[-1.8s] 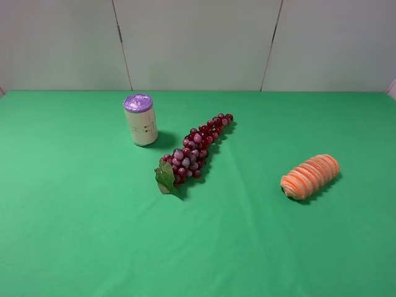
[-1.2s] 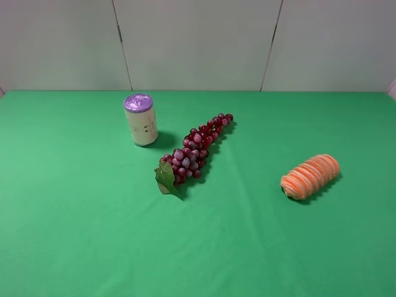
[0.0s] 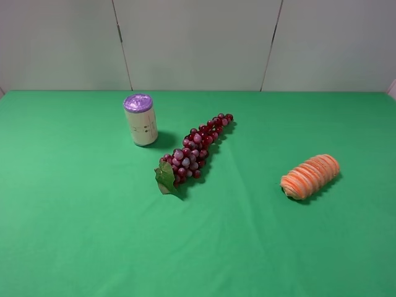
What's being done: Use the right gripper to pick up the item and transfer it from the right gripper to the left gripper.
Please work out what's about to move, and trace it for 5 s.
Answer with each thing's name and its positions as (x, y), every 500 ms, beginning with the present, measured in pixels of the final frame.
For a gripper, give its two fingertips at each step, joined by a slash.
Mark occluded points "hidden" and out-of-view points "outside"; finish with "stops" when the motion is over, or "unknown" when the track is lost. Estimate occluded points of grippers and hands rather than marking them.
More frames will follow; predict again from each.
orange ridged bread roll: (310, 177) (310, 177) (310, 177) (310, 177) (310, 177) (310, 177) (310, 177) (309, 177) (307, 176) (307, 163) (301, 150)
right gripper: outside outside (308, 159)/(363, 181) (295, 162)/(344, 188) (282, 166)/(325, 195) (279, 166)/(322, 195) (280, 169)/(316, 193) (286, 175)/(309, 189) (289, 175)/(304, 186) (293, 165)/(302, 173) (300, 157)/(302, 164)

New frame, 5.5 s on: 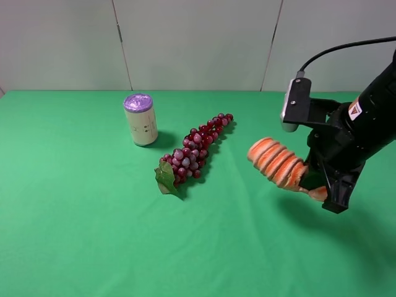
orange ridged bread roll: (285, 168) (279, 174) (272, 179) (269, 183) (272, 186) (274, 160) (274, 144) (271, 143) (269, 142) (265, 143) (261, 141)
left gripper: outside outside outside outside outside outside (136, 76)/(138, 131) (168, 96)/(163, 156) (200, 116)/(189, 182) (204, 100)/(201, 161) (226, 100)/(224, 158)
right gripper: (302, 174)/(299, 185) (296, 178)/(293, 191) (290, 183)/(286, 196) (287, 187)/(284, 200) (290, 189)/(286, 202) (290, 162)/(288, 177) (290, 145)/(288, 162) (288, 144)/(287, 161) (286, 142)/(285, 160) (282, 143)/(283, 161) (279, 141)/(279, 159)

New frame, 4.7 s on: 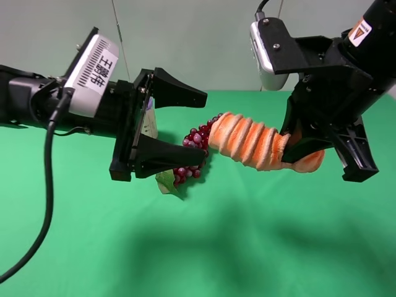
orange ridged bread roll: (264, 143) (260, 140) (260, 140) (260, 140) (262, 142) (261, 142) (262, 145) (263, 147) (264, 149) stops
left gripper: (206, 100)/(204, 157) (240, 100)/(238, 158) (249, 107)/(247, 164) (254, 117)/(255, 166) (250, 129)/(255, 157) stops
right gripper: (281, 143)/(282, 161) (277, 140)/(278, 158) (277, 140)/(278, 158) (277, 140)/(278, 158) (275, 137)/(278, 161) (272, 129)/(277, 168) (268, 112)/(276, 169) (284, 101)/(291, 141) (306, 96)/(311, 104) outside outside

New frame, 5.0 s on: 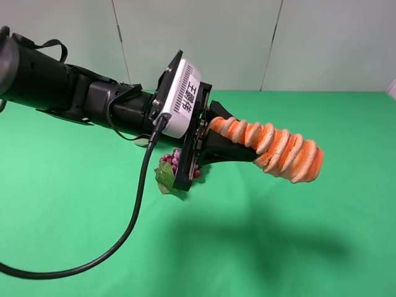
orange ridged bread roll: (267, 150) (267, 150) (267, 150) (267, 150) (267, 150) (265, 147) (253, 121) (179, 65) (132, 77) (85, 88) (56, 103)
left gripper: (249, 131)/(257, 156) (249, 131)/(257, 156) (249, 131)/(257, 156) (249, 131)/(257, 156) (249, 131)/(257, 156) (248, 128)/(255, 153) (235, 106)/(244, 128) (172, 60)/(181, 74) (128, 72)/(139, 83) (83, 83)/(98, 92) (55, 99)/(72, 105)

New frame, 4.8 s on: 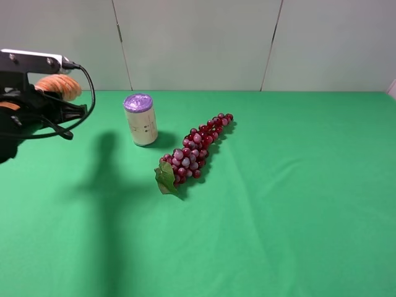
orange ridged bread roll: (53, 96) (64, 118) (75, 141) (78, 146) stops
left gripper: (53, 92)/(69, 98) (60, 116)/(78, 121) (68, 140)/(86, 145) (63, 134)/(87, 138) (53, 119)/(85, 122) (43, 103)/(83, 105) (60, 77)/(94, 88) (70, 79)/(102, 95) (51, 91)/(75, 103) outside outside

